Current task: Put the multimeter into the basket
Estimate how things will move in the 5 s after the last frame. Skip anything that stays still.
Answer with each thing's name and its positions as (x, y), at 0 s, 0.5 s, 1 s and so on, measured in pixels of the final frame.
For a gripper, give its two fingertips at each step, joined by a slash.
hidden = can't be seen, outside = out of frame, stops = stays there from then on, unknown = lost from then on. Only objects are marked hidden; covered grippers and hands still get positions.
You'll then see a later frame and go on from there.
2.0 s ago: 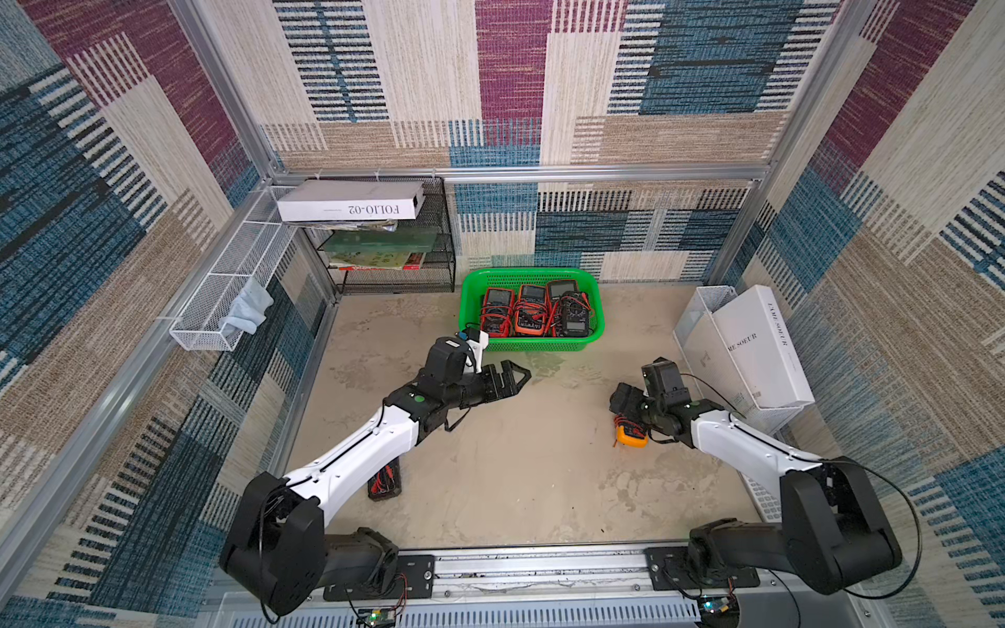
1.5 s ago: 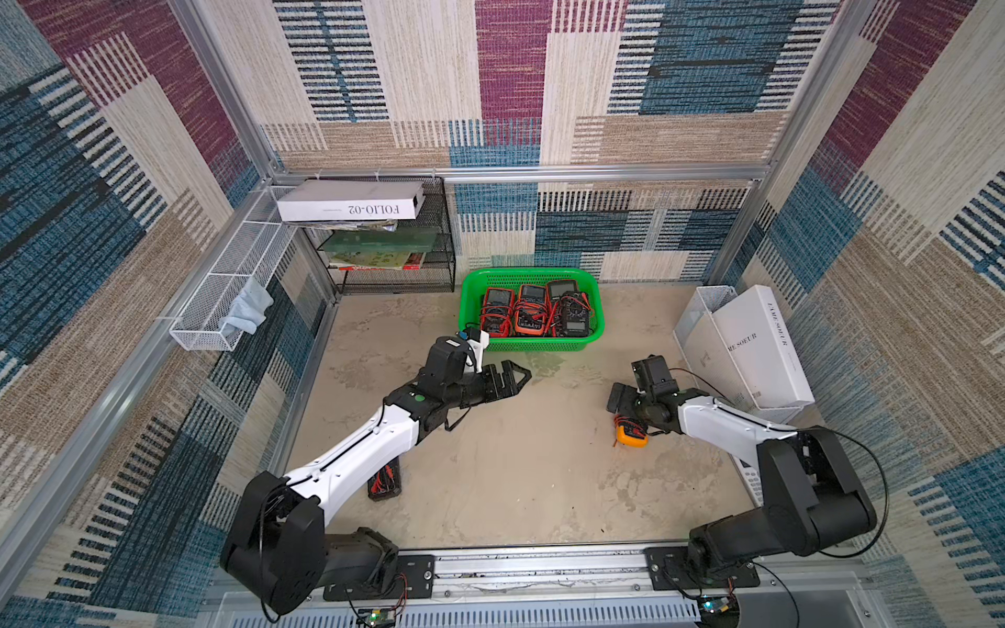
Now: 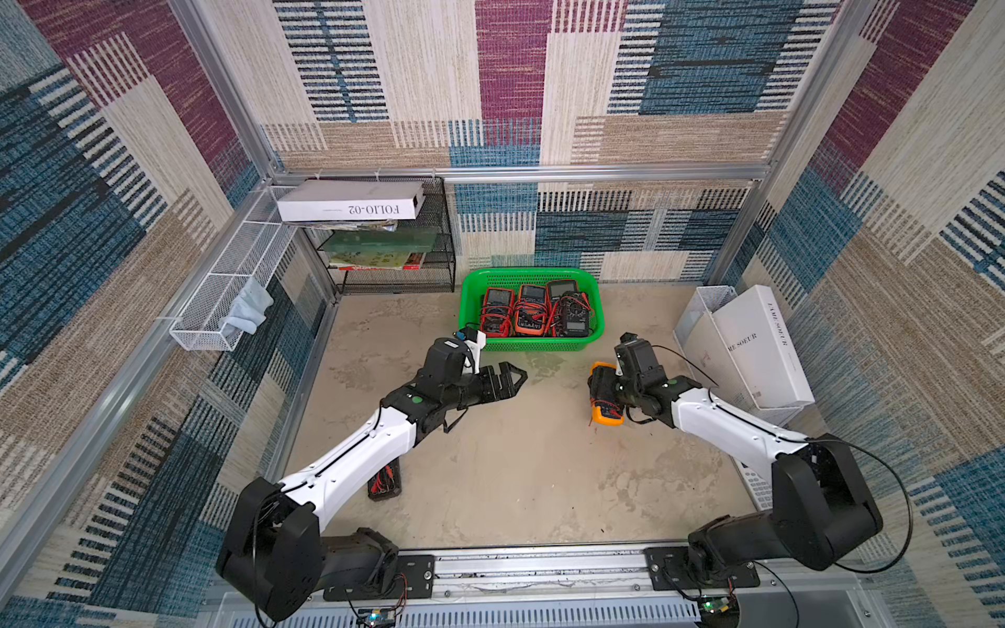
yellow multimeter: (606, 394) (586, 372) (562, 338) (546, 314) stops
robot's left gripper: (494, 384)/(526, 376) (483, 384)/(517, 376) (474, 383)/(510, 377) (463, 390)/(499, 382) (458, 393)/(495, 384) (464, 393)/(500, 384) (470, 386)/(506, 376) (469, 381)/(504, 370) (468, 378)/(503, 367) (463, 376)/(499, 366) (440, 389)/(478, 377)
robot's right gripper: (590, 381)/(617, 386) (568, 359)/(595, 362) (544, 327)/(571, 327) (529, 300)/(556, 299) (524, 292)/(551, 292) (526, 297)/(551, 296) (525, 301)/(552, 300) (519, 303)/(553, 301) (518, 299)/(552, 298) (516, 285)/(552, 284) (510, 287)/(548, 284)

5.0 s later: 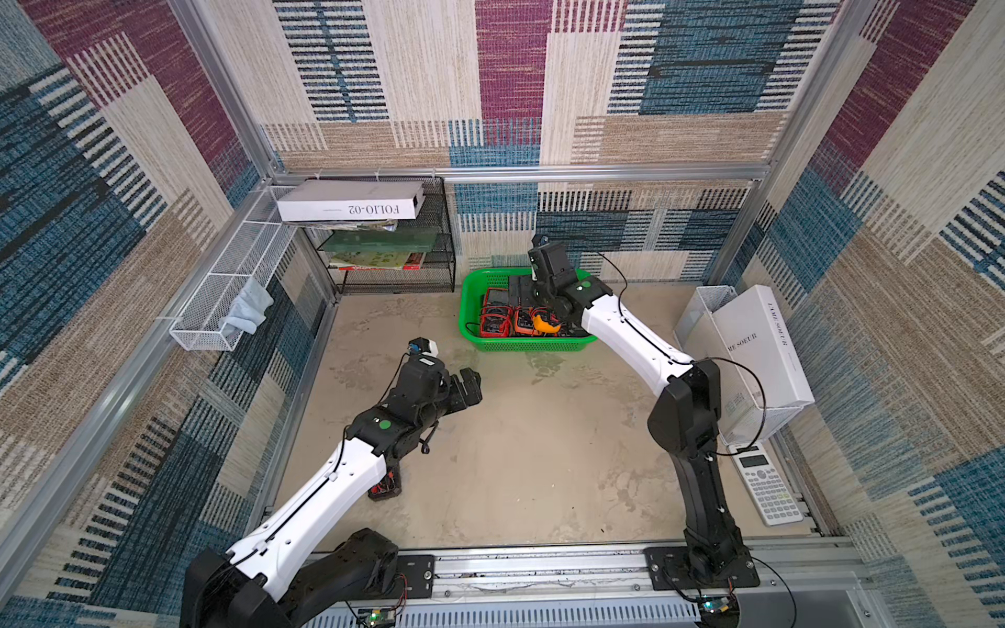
black multimeter with red leads: (385, 476) (385, 476) (386, 475) (390, 474) (413, 463) (448, 452) (463, 444) (464, 444) (464, 443) (466, 438) (468, 427)
robot's left gripper: (440, 390)/(478, 377) (389, 439)/(429, 416) (357, 466)/(389, 431) (367, 475)/(395, 439) (396, 460)/(422, 428) (435, 450)/(465, 425) (443, 425)/(478, 408) (440, 428)/(480, 419) (437, 437)/(477, 428) (444, 440)/(478, 434) (450, 437)/(474, 433)
robot's right gripper: (510, 287)/(548, 284) (506, 346)/(545, 338) (516, 383)/(554, 374) (517, 386)/(556, 378) (516, 384)/(555, 375) (518, 383)/(557, 374) (520, 382)/(560, 374) (523, 391)/(561, 385) (524, 401)/(561, 397) stops

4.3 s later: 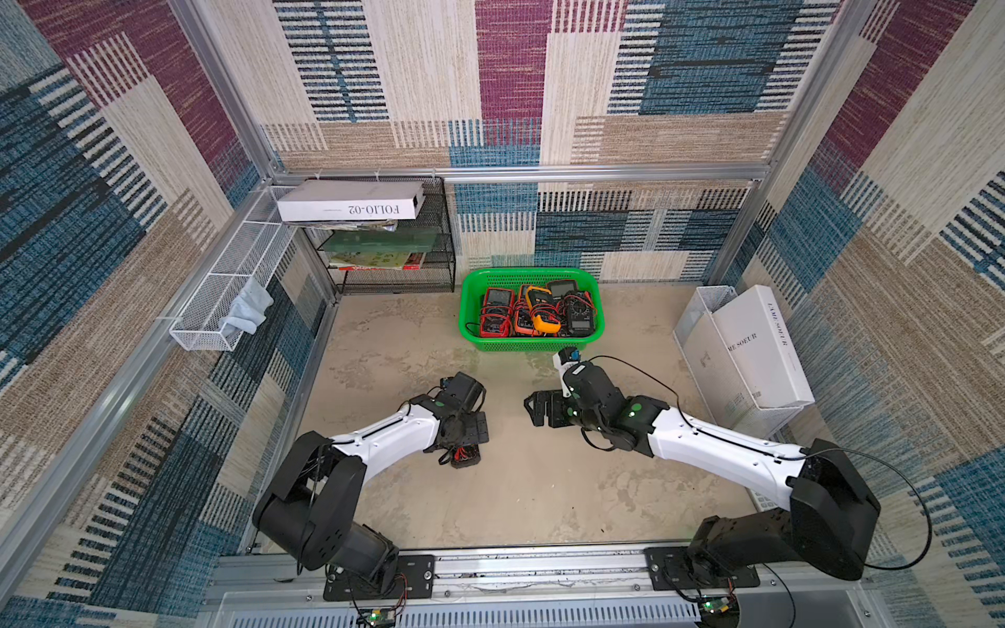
black multimeter with red leads: (465, 443) (467, 431) (470, 420) (473, 408) (484, 366) (493, 328) (497, 318) stops
robot's left gripper: (439, 440)/(479, 432) (449, 438)/(474, 433) (450, 431)/(476, 426) (457, 400)/(485, 396) (468, 357)/(496, 356) (476, 319)/(504, 320) (481, 296)/(508, 297) (484, 300)/(510, 301) (482, 296)/(518, 297) (473, 281)/(514, 282) (416, 336)/(462, 339)
robot's right gripper: (526, 402)/(562, 399) (526, 402)/(562, 398) (532, 391)/(568, 389) (533, 372)/(566, 371) (538, 358)/(570, 356) (545, 358)/(577, 355) (553, 363)/(585, 360) (557, 365)/(591, 363) (560, 364)/(593, 363) (595, 331)/(631, 336) (652, 328)/(692, 337)

